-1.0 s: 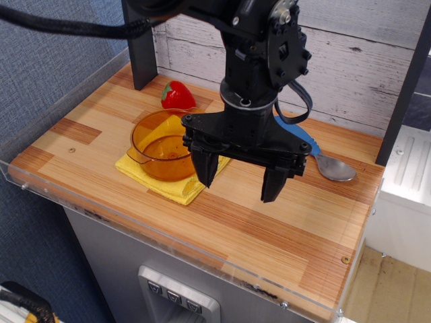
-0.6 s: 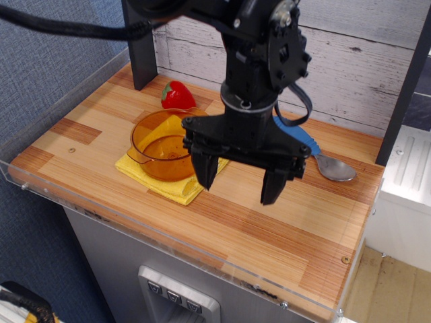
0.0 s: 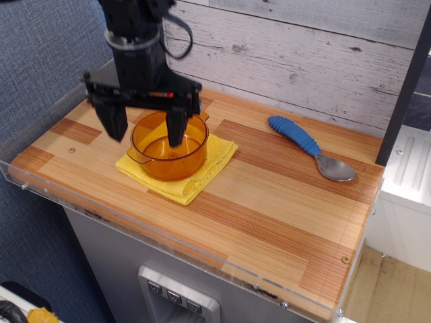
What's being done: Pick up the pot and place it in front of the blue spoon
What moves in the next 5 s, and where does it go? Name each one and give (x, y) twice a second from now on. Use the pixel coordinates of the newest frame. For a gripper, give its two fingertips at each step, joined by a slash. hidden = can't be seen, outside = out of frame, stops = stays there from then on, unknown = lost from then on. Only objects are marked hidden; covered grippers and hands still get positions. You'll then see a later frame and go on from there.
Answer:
transparent orange pot: (170, 143) (170, 143) (170, 143) (163, 142) (153, 140) (160, 120) (217, 140) (277, 179) (293, 210) (291, 212) (290, 214)
folded yellow cloth: (176, 159) (176, 159) (176, 159) (170, 157) (160, 155) stops
black robot gripper: (118, 141)/(175, 146) (99, 128)/(150, 132) (103, 140)/(149, 144) (108, 142)/(139, 145) (113, 144)/(122, 145) (117, 123)/(126, 124) (168, 141)/(177, 142) (227, 181)/(237, 182) (242, 212)/(253, 213) (235, 210)/(256, 211) (209, 190)/(267, 192)

